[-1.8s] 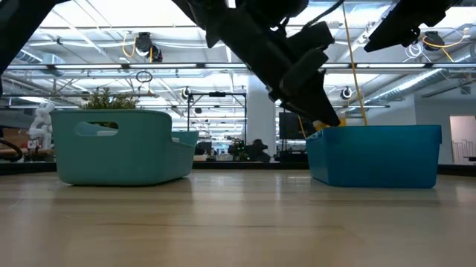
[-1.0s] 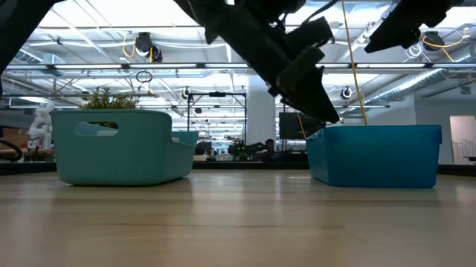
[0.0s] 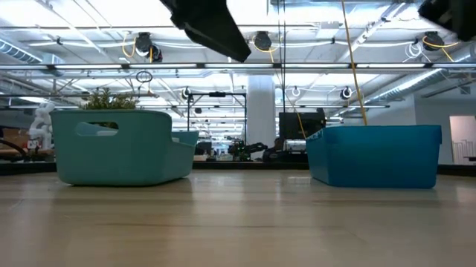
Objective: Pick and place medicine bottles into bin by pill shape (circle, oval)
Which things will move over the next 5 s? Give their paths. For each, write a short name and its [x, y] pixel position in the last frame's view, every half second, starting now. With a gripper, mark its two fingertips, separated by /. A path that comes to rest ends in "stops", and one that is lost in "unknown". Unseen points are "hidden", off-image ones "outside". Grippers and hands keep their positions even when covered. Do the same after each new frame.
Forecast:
amber pill bottle with white cap: hidden hidden hidden hidden hidden hidden [434, 31] [381, 62] [385, 92] [389, 120] [390, 131]
robot's left gripper: [247, 58]/[250, 54] [250, 52]/[254, 46] [250, 53]/[254, 47] [252, 51]/[256, 46] [253, 52]/[257, 46] [249, 56]/[253, 52] [247, 59]/[249, 55] [246, 59]/[249, 55] [246, 57]/[249, 53] stops
robot's right gripper: outside/[467, 27] outside outside outside outside outside outside/[417, 31] [388, 39]/[375, 58] [391, 74]/[379, 86] [395, 104]/[383, 114] [393, 114]/[382, 124]

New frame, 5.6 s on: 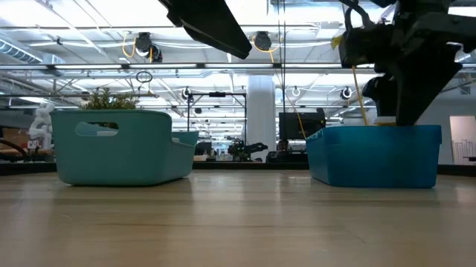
robot's left gripper: [248, 56]/[250, 52] [246, 53]/[249, 50] [217, 30]/[219, 27] [186, 21]/[189, 16] [163, 44]/[164, 43] [155, 37]/[155, 37] [146, 42]/[146, 42] [138, 47]/[138, 47] [127, 45]/[127, 45] [121, 45]/[121, 45] [121, 40]/[121, 40]
robot's right gripper: [401, 124]/[387, 133] [380, 97]/[367, 110] [344, 34]/[334, 41] [343, 24]/[340, 26] [357, 47]/[356, 47] [366, 58]/[366, 58] [375, 75]/[375, 75] [380, 78]/[380, 78] [382, 72]/[382, 72] [388, 62]/[388, 62] [376, 70]/[376, 70]

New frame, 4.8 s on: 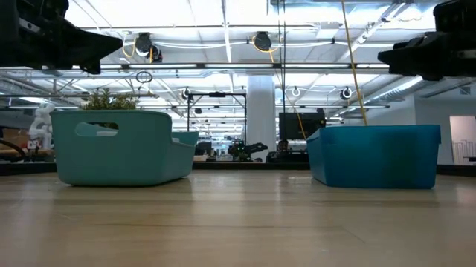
robot's left gripper: [121, 41]/[121, 41] [121, 41]/[121, 40] [117, 47]/[117, 47] [105, 45]/[104, 45] [109, 54]/[109, 54] [115, 65]/[115, 64] stops
robot's right gripper: [383, 66]/[383, 66] [371, 73]/[371, 73] stops

